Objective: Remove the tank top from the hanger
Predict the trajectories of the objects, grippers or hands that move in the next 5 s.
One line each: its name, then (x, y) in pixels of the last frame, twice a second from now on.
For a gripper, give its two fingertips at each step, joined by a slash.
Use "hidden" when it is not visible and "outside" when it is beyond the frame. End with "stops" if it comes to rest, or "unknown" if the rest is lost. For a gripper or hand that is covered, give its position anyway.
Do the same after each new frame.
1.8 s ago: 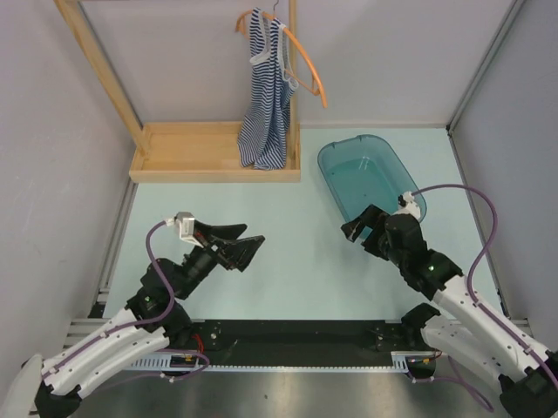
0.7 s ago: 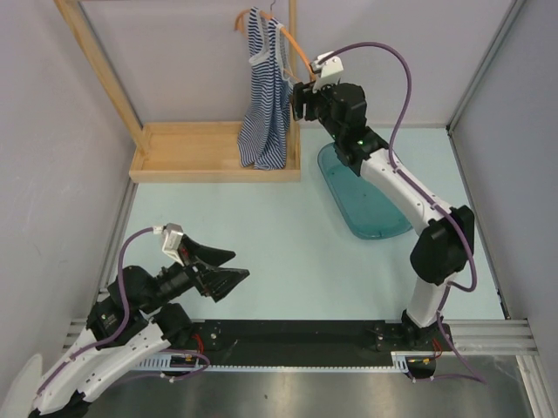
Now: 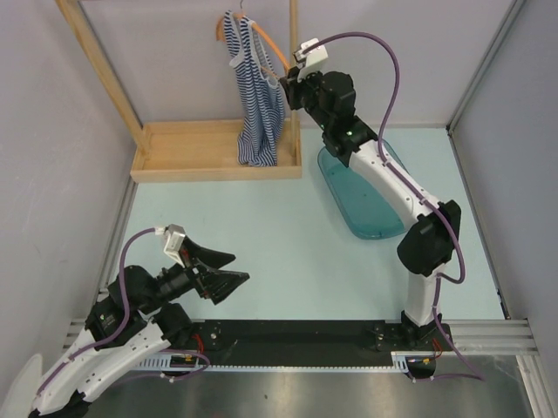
striped tank top: (259, 93) (249, 87) (239, 89) (247, 122) (279, 169) (299, 212) (297, 220) (297, 227) (295, 220) stops
orange hanger: (255, 45) (250, 38) (245, 41) (261, 79) (299, 121) (316, 162) (314, 173) (313, 182) (331, 190) (337, 179) (306, 164)
robot's left gripper: (235, 256)/(248, 273) (230, 254)/(244, 271) (223, 251)/(237, 266) (215, 246)/(230, 262) (206, 219)/(222, 236) (245, 187)/(266, 200) (254, 160)/(281, 170) (265, 164)/(276, 167) (244, 150)/(244, 150) (235, 171)/(235, 171) (233, 177)/(257, 183)
robot's right gripper: (283, 79)/(286, 77) (281, 85)/(284, 84) (270, 76)/(273, 75) (286, 116)/(288, 114) (335, 174)/(337, 172) (352, 212)/(354, 210) (348, 224)/(349, 222) (350, 229)/(351, 227) (368, 241)/(370, 239) (387, 238)/(389, 236) (347, 209)/(349, 207)

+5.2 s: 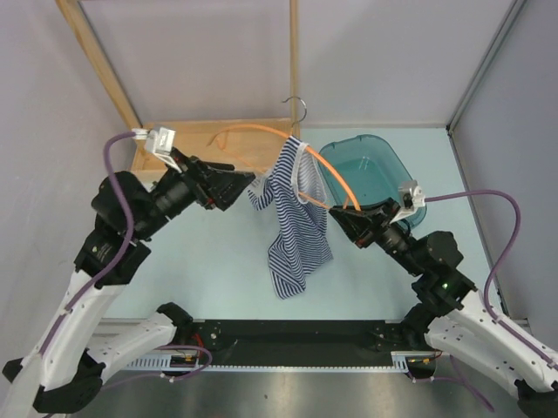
striped tank top: (295, 220) (283, 227) (279, 232) (275, 243) (275, 252) stops
orange hanger: (289, 160) (276, 172) (265, 178) (228, 169) (211, 166) (228, 189) (254, 207) (274, 193) (270, 151) (238, 55) (237, 38)
robot's left gripper: (235, 166)/(254, 172) (252, 160)/(259, 143) (246, 142)/(247, 138) (246, 144)/(246, 144) (239, 148)/(240, 148) (245, 163)/(245, 162) (237, 172)/(237, 171) (223, 195)/(219, 179) (219, 231)/(230, 228) (223, 243)/(233, 243) (224, 247)/(236, 247)
robot's right gripper: (331, 208)/(332, 207) (320, 216)/(321, 214) (312, 228)/(313, 225) (315, 228)/(327, 220) (304, 241)/(323, 228) (289, 243)/(302, 225) (296, 247)/(302, 236) (309, 238)/(311, 236) (302, 183)/(305, 182) (270, 95)/(272, 94) (258, 81)/(260, 82)

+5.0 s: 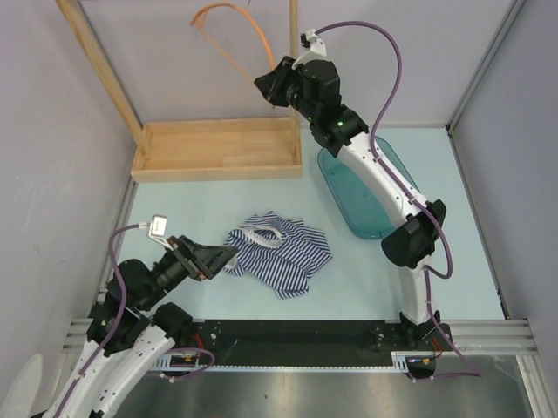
striped tank top: (276, 254) (276, 254) (276, 254) (276, 254) (266, 247) (257, 233) (270, 225) (335, 181) (381, 170) (372, 179) (364, 176)
orange hanger: (236, 37) (244, 46) (251, 48) (259, 49) stops
robot's left gripper: (224, 247)/(237, 247) (216, 247)/(229, 249) (210, 250)/(223, 253) (212, 252)/(226, 254) (212, 253)/(225, 255) (210, 253)/(223, 255) (210, 253)/(223, 255) (211, 252)/(224, 254) (215, 249)/(229, 251) (219, 250)/(234, 250) (228, 248)/(243, 248)
robot's right gripper: (258, 80)/(261, 81) (244, 112)/(275, 113) (290, 195)/(317, 192) (286, 278)/(313, 264) (261, 276)/(277, 249) (255, 251)/(267, 229) (276, 230)/(276, 230) (343, 166)/(343, 166) (412, 145)/(412, 145) (396, 149)/(398, 149) (357, 145)/(387, 148)

